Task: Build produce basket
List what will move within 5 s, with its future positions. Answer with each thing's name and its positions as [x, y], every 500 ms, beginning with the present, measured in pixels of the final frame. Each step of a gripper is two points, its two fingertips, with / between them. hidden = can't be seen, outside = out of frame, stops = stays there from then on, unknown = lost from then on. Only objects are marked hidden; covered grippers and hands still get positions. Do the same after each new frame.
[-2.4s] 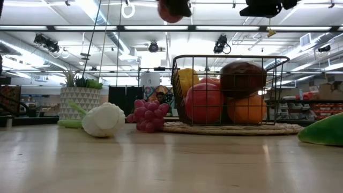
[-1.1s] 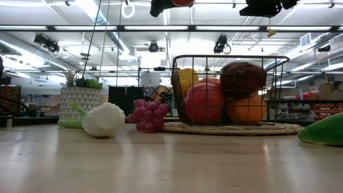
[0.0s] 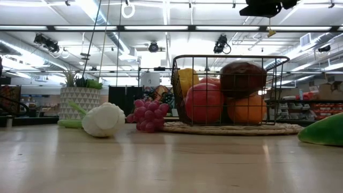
red apple: hidden hidden [185, 12] [192, 34] [197, 48] [193, 67] stops
robot's left gripper: outside outside [211, 17]/[205, 15] [210, 30]/[213, 27] [212, 49]/[218, 47] [210, 55]/[217, 54] [196, 22]/[197, 20] [154, 47]/[152, 39] [148, 62]/[145, 52] [153, 50]/[152, 45] [149, 46]/[148, 46]
robot's right gripper: [246, 3]/[240, 14] [246, 3]/[240, 14] [246, 3]/[240, 14] [246, 3]/[240, 14] [245, 3]/[239, 13] [245, 3]/[239, 13] [247, 6]/[240, 16] outside/[239, 11] outside/[239, 9] outside/[244, 15] outside/[265, 8]

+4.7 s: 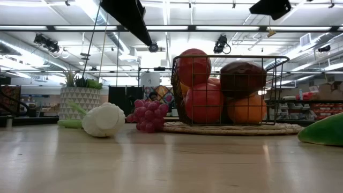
watermelon slice: [334, 130] [334, 130] [334, 130] [334, 129] [337, 129] [339, 131] [341, 133] [341, 132] [341, 131] [338, 107] [310, 52]
robot's left gripper: [151, 46]/[149, 42] [153, 42]/[155, 45] [173, 30]/[177, 33] [170, 34]/[175, 36] [169, 35]/[172, 39] [162, 32]/[163, 36] [159, 34]/[160, 38] [159, 35]/[161, 38] [159, 35]/[161, 38] [159, 35]/[161, 39] [151, 34]/[153, 37]
robot's right gripper: outside/[249, 12] outside/[289, 24] outside outside outside outside outside/[332, 62] outside outside outside outside/[322, 53]

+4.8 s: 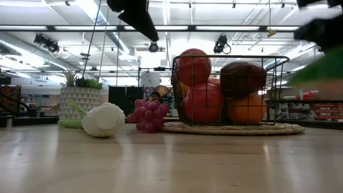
watermelon slice: [331, 74] [278, 19] [235, 40] [227, 66] [227, 73] hidden hidden hidden hidden hidden hidden
robot's left gripper: [157, 36]/[158, 40] [150, 28]/[153, 29] [141, 41]/[145, 42] [128, 24]/[132, 12] [126, 20]/[127, 5] [126, 20]/[127, 5] [125, 25]/[126, 11] [126, 32]/[128, 21] [129, 45]/[134, 36] [116, 62]/[110, 51] [103, 102]/[79, 104]
robot's right gripper: outside outside/[274, 19] [239, 41]/[232, 44] [226, 73]/[220, 72] [224, 79]/[221, 79] [222, 57]/[220, 61] [224, 34]/[221, 43] [225, 11]/[215, 27] [261, 30]/[238, 37] [275, 40]/[254, 42] [288, 18]/[263, 27]

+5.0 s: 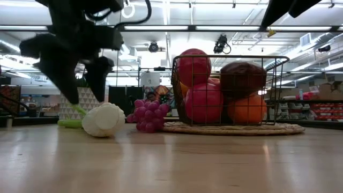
white and green celery: [96, 120] [96, 120] [96, 120] [94, 119] [108, 71] [140, 16] [162, 7] [165, 7] [168, 8] stops
robot's left gripper: [103, 102]/[79, 104] [99, 120]/[69, 130] [97, 119]/[80, 126] [90, 120]/[83, 123] [95, 81]/[91, 81] outside outside outside outside outside outside
robot's right gripper: [288, 18]/[263, 27] [287, 14]/[263, 26] [286, 14]/[262, 25] [286, 14]/[262, 25] [290, 0]/[265, 16] outside outside outside outside outside outside

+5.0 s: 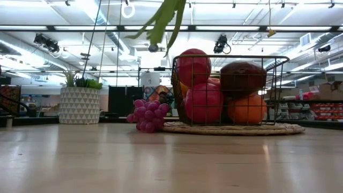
white and green celery: [170, 8] [173, 5] [176, 2] [193, 2] [211, 3] [228, 4] [201, 3] [197, 5] [192, 8] [179, 9] [169, 8]

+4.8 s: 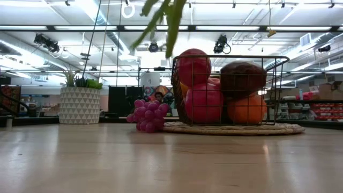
white and green celery: [168, 9] [171, 8] [173, 8] [174, 7] [172, 2] [178, 10] [184, 9] [187, 5] [186, 5] [202, 20] [218, 36]
robot's left gripper: outside outside outside outside outside outside outside outside outside [189, 34]/[188, 39] [191, 43]/[190, 47]

